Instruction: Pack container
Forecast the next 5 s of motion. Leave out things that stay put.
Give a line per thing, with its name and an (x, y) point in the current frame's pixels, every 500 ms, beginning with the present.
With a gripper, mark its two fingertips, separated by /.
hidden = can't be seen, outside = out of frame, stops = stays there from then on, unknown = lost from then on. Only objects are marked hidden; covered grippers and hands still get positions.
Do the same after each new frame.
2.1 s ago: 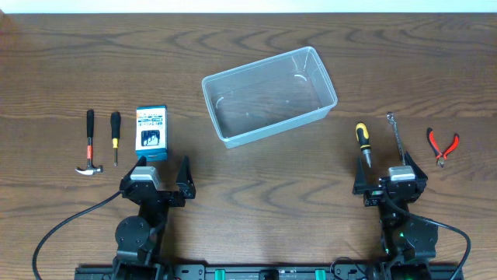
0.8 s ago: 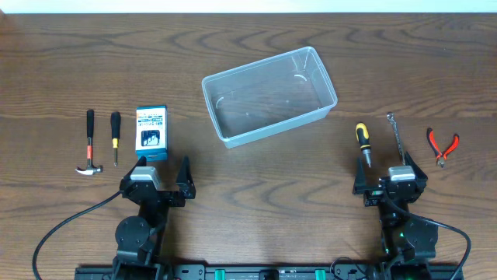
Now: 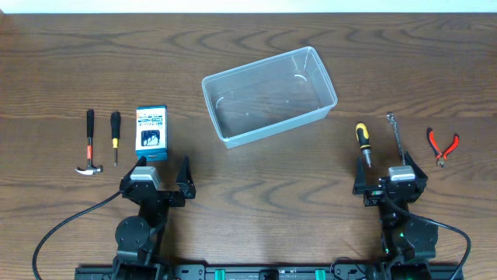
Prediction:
robot's left gripper: (146, 158)/(185, 158) (149, 159)/(186, 159) (141, 160)/(185, 162) (160, 149)/(188, 149) (216, 155)/(216, 156) (239, 154)/(240, 155) (243, 155)/(243, 156) (240, 154)/(241, 154) (240, 154)/(240, 154) (238, 152)/(239, 153) (238, 149)/(238, 149)
robot's right gripper: (359, 158)/(403, 153) (342, 162)/(378, 155) (344, 143)/(384, 137) (341, 80)/(365, 75) (315, 76)/(315, 76) (319, 91)/(319, 91) (322, 103)/(322, 103) (324, 126)/(324, 126) (323, 108)/(323, 108) (320, 103)/(320, 103) (323, 110)/(323, 110)

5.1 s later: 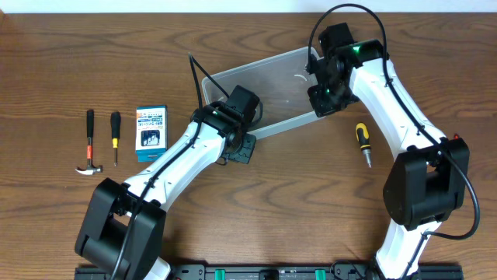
robot's left gripper: (238, 149)/(238, 149) (238, 149)/(238, 149) (233, 145)/(234, 145) (222, 134)/(223, 134) (211, 135)/(220, 137) (151, 142)/(195, 146) (133, 152)/(178, 151) (133, 151)/(178, 149) (133, 152)/(178, 150) (137, 148)/(181, 147) (138, 146)/(182, 145)
robot's right gripper: (322, 109)/(322, 109) (318, 99)/(318, 99) (321, 113)/(321, 113) (319, 122)/(319, 122) (311, 116)/(318, 113) (327, 73)/(371, 60) (410, 75)/(468, 82) (374, 124)/(418, 122) (357, 146)/(393, 136) (352, 137)/(387, 128) (349, 145)/(381, 137)

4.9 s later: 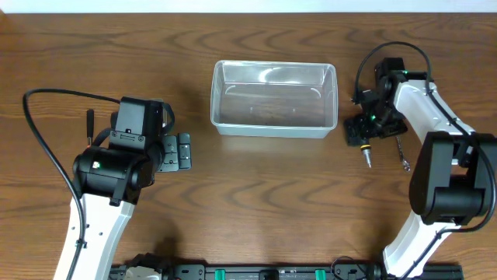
stubby yellow and black screwdriver: (364, 143) (364, 143) (364, 143) (364, 143) (368, 143) (368, 142) (368, 141) (374, 111) (315, 88) (276, 114) (273, 122)
robot's right gripper: (349, 144)/(382, 135) (349, 146)/(380, 138) (352, 148)/(381, 140) (357, 146)/(379, 141) (362, 145)/(374, 142) (364, 144)/(372, 142) (364, 143)/(372, 141) (370, 108)/(379, 105) (304, 97)/(309, 88) (273, 118)/(276, 110) (274, 125)/(280, 111)

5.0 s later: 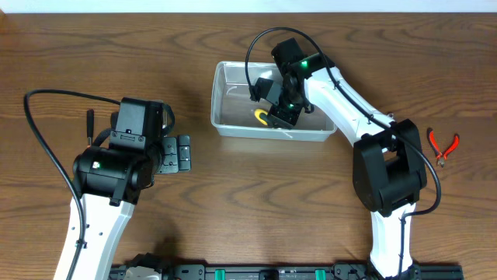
small silver wrench: (398, 142) hidden (398, 142) (398, 142) (398, 142) (398, 142) (398, 142) (391, 134) (342, 74) (313, 88) (287, 114)
robot's left gripper: (138, 148)/(182, 147) (138, 148)/(182, 147) (138, 148)/(182, 147) (138, 148)/(182, 147) (137, 150)/(181, 149) (137, 151)/(181, 150) (137, 151)/(181, 150) (137, 151)/(181, 150) (76, 156)/(118, 136) (42, 134)/(88, 110) (68, 124)/(114, 109)
robot's right gripper: (273, 126)/(281, 110) (277, 113)/(297, 90) (411, 92)/(462, 94) (393, 134)/(432, 129) (382, 149)/(416, 142) (387, 151)/(413, 146) (396, 149)/(403, 148) (397, 148)/(397, 148) (350, 71)/(350, 71) (288, 99)/(288, 99) (284, 117)/(284, 116)

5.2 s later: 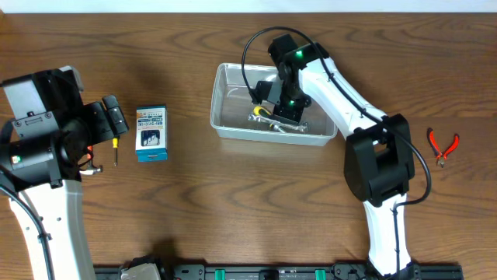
small silver wrench: (278, 123) (285, 134) stops
robot's left gripper: (71, 123)/(117, 109) (77, 121)/(124, 112) (97, 122)/(143, 119) (116, 109)/(154, 108) (132, 122)/(166, 122) (140, 127)/(172, 128) (140, 125)/(172, 126) (135, 130)/(168, 131) (134, 131)/(167, 133) (141, 133)/(162, 133) (141, 131)/(163, 131)
robot's right gripper: (283, 122)/(285, 118) (282, 131)/(289, 112) (362, 61)/(407, 45) (400, 66)/(450, 63) stops

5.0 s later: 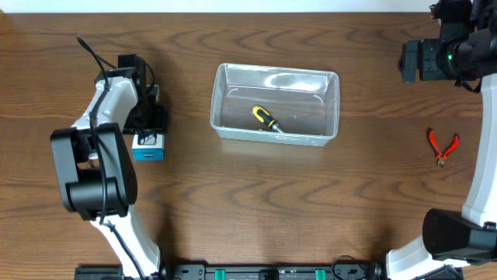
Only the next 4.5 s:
blue and white box: (149, 132) (193, 93) (241, 111) (260, 118) (255, 117) (251, 113) stops
robot's left gripper: (141, 131)/(163, 131) (181, 79)/(205, 91) (256, 93)/(265, 116) (257, 102)/(265, 123) (247, 91)/(260, 123) (225, 68)/(247, 101) (57, 95)/(106, 89) (81, 107)/(121, 102) (97, 120)/(133, 118) (104, 128)/(138, 127)

